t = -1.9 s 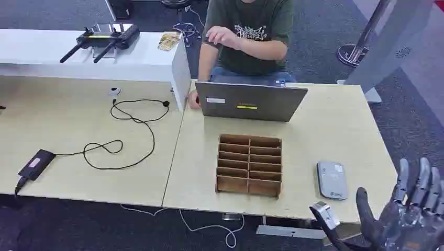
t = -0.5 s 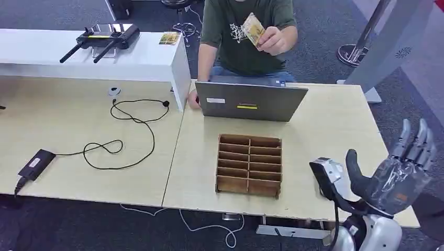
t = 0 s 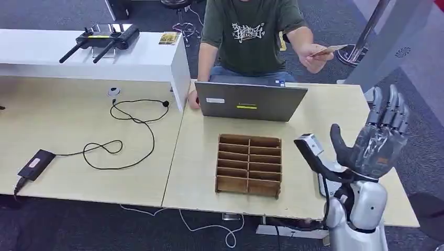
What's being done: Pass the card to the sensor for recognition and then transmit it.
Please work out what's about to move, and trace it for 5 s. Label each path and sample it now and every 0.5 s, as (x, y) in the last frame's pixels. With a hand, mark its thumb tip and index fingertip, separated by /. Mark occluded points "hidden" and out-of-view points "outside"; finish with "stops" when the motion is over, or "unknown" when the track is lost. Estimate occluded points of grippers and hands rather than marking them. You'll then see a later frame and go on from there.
yellow printed card: (329, 50) (310, 63) (305, 67) (303, 76) (302, 83) (306, 78) (310, 77) (316, 82) (327, 86) (342, 101) (358, 128)
right robot hand: (335, 125)/(377, 88) (316, 99)/(340, 55) (305, 89)/(323, 43) (303, 93)/(319, 45) (303, 93)/(315, 51) (307, 84)/(310, 68) (311, 81)/(314, 72) (324, 83)/(329, 77) (338, 87)/(346, 82) (355, 102)/(363, 99) (369, 130)/(377, 129)
human hand on the right: (325, 49)/(332, 55) (311, 56)/(318, 62) (305, 57)/(312, 61) (303, 64)/(309, 69) (301, 70)/(308, 76) (304, 72)/(309, 77) (304, 75)/(309, 79) (298, 81)/(303, 85) stops

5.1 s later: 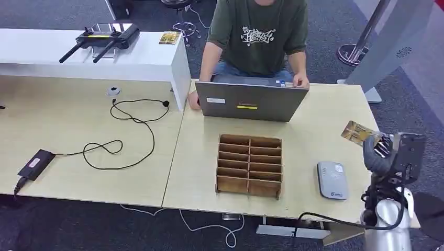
yellow printed card: (361, 135) (368, 158) (365, 163) (361, 165) (359, 168) (357, 173) (350, 180) (340, 178) (338, 176) (344, 168) (350, 160)
right robot hand: (372, 137)/(380, 135) (378, 160)/(386, 160) (374, 165)/(383, 165) (370, 167)/(379, 167) (367, 170)/(376, 170) (366, 175)/(374, 176) (359, 182)/(367, 182) (348, 179)/(356, 179) (345, 176)/(353, 176) (351, 169)/(358, 168) (357, 161)/(364, 160)

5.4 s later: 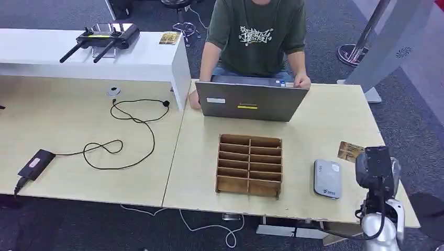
yellow printed card: (354, 153) (377, 148) (400, 142) (369, 110) (339, 78) hidden hidden hidden (294, 59) (227, 51) (173, 47)
right robot hand: (361, 155)/(368, 154) (381, 149)/(391, 147) (400, 143)/(413, 139) (368, 111)/(380, 106) (337, 80)/(347, 73) (314, 69)/(319, 60) (308, 72)/(313, 54) (306, 78)/(311, 49) (303, 83)/(308, 44) (302, 85)/(308, 43) (307, 86)/(316, 43)
human hand on the right: (296, 83)/(298, 87) (295, 66)/(294, 70) (293, 49)/(290, 53) (308, 57)/(305, 62) (322, 64)/(321, 70) (311, 68)/(309, 76) (304, 66)/(303, 74) (300, 63)/(301, 70) (296, 60)/(299, 66) (233, 51)/(234, 56) (194, 48)/(194, 53)

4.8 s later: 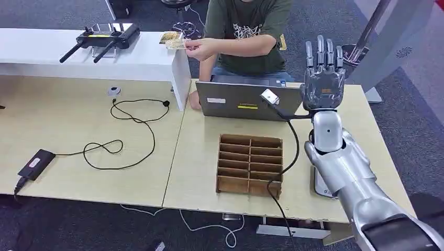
yellow printed card: (176, 44) (169, 51) stops
right robot hand: (302, 85)/(308, 42) (314, 86)/(329, 43) (346, 90)/(376, 47) (348, 99)/(379, 58) (353, 124)/(389, 87) (355, 150)/(393, 116) (341, 173)/(372, 138) (321, 189)/(346, 152) (300, 196)/(317, 155) (286, 198)/(297, 156) (273, 196)/(282, 155)
human hand on the right: (186, 44)/(187, 49) (205, 55)/(204, 60) (249, 1)/(240, 1) (254, 1)/(243, 0) (255, 2)/(244, 0) (255, 2)/(245, 0) (255, 3)/(245, 0) (257, 4)/(247, 0) (258, 5)/(248, 0) (257, 5)/(247, 0) outside

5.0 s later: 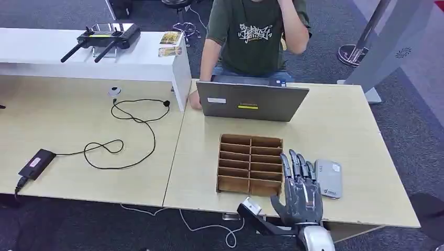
right robot hand: (273, 196)/(282, 155) (267, 196)/(278, 157) (266, 196)/(277, 157) (268, 194)/(279, 156) (273, 192)/(283, 159) (278, 187)/(282, 170) (276, 191)/(282, 168) (272, 195)/(282, 160) (266, 197)/(277, 159) (262, 198)/(270, 160) (262, 198)/(270, 160)

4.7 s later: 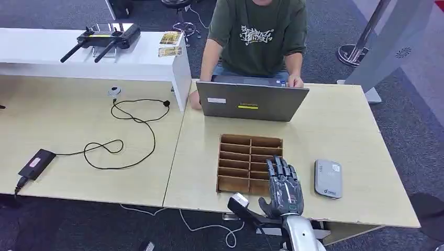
yellow printed card: hidden hidden hidden (274, 176) (283, 169) (329, 167) (384, 167) (412, 149) (422, 118) (405, 74) (351, 42)
right robot hand: (261, 198)/(268, 160) (263, 198)/(271, 160) (268, 189)/(272, 169) (274, 179)/(276, 171) (281, 170)/(285, 162) (331, 170)/(339, 164) (392, 172)/(404, 169) (418, 154)/(430, 151) (421, 123)/(430, 117) (399, 76)/(406, 69) (347, 47)/(353, 38)
human hand on the right: (290, 84)/(295, 87) (289, 84)/(294, 87) (289, 84)/(294, 87) (289, 84)/(294, 87) (289, 84)/(294, 87) (289, 84)/(294, 87) (289, 84)/(294, 87) (289, 84)/(294, 87) (289, 84)/(294, 87) (301, 68)/(300, 73) (314, 41)/(314, 49)

